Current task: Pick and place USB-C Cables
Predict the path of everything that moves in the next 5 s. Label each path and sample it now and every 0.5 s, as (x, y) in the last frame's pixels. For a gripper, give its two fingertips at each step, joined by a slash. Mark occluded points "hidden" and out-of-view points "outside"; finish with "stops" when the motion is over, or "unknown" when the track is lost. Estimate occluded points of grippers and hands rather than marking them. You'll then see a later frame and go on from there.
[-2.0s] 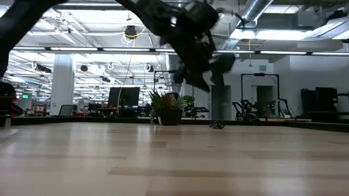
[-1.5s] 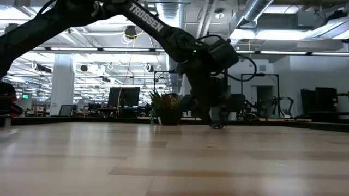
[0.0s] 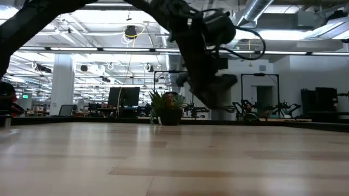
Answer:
coiled black USB-C cable: (224, 108) (183, 48) hidden hidden hidden hidden hidden hidden hidden hidden hidden
robot's left gripper: (213, 106)/(214, 107) (174, 49)/(175, 49) outside outside outside outside outside outside outside outside outside

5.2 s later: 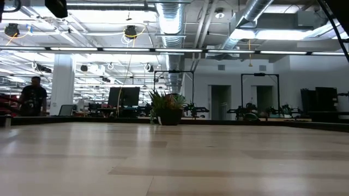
robot's left gripper: outside outside outside outside outside (86, 3)/outside (86, 2)/outside (87, 5)/outside (87, 6)/outside (87, 7)/outside outside

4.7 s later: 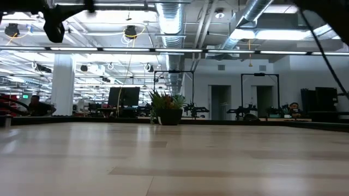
robot's left gripper: (87, 6)/outside outside outside outside (60, 11)/(57, 7) (54, 31)/(53, 30) (62, 34)/(62, 34) (68, 37)/(68, 37) stops
robot's right gripper: outside outside outside outside outside (273, 14)/(264, 31) (268, 65)/(264, 74) (269, 70)/(265, 78) stops

